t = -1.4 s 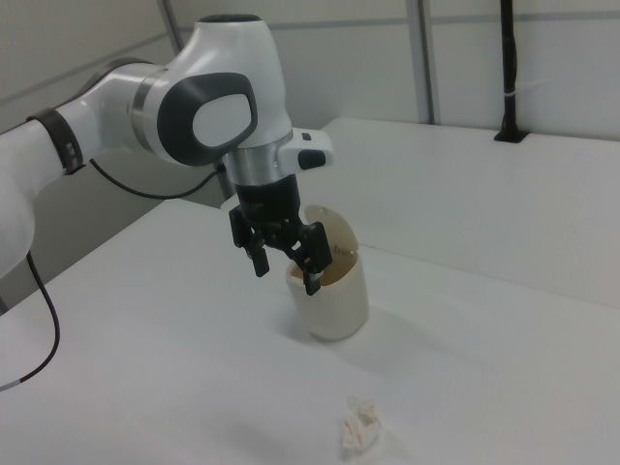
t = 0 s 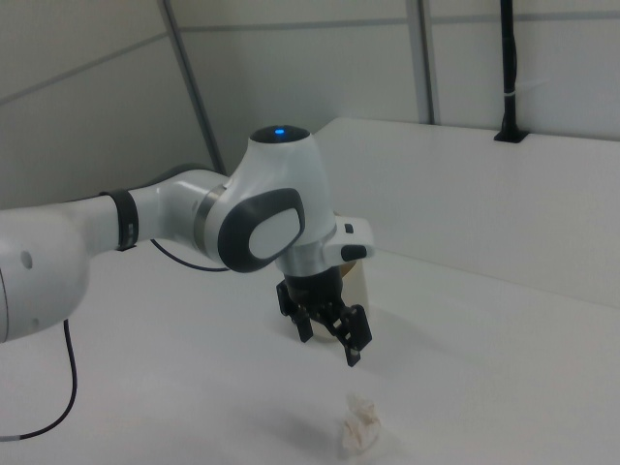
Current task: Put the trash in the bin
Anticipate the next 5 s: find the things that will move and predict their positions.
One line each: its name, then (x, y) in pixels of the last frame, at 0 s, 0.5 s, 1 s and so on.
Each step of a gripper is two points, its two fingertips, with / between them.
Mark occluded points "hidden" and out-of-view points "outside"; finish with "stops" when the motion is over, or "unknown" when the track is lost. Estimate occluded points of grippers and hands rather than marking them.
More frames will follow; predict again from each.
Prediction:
crumpled white tissue: (361, 425) (361, 425) (362, 427) (363, 430) (370, 405) (376, 385) hidden hidden hidden hidden hidden
gripper: (354, 362)/(311, 341) (377, 402)/(333, 382) (388, 425)/(345, 406) (395, 444)/(358, 428) (389, 434)/(374, 427) (399, 361)/(390, 355) (341, 282)/(333, 276) (331, 274)/(317, 260) (331, 281)/(306, 262) (313, 302)/(281, 288) (339, 315)/(297, 299)

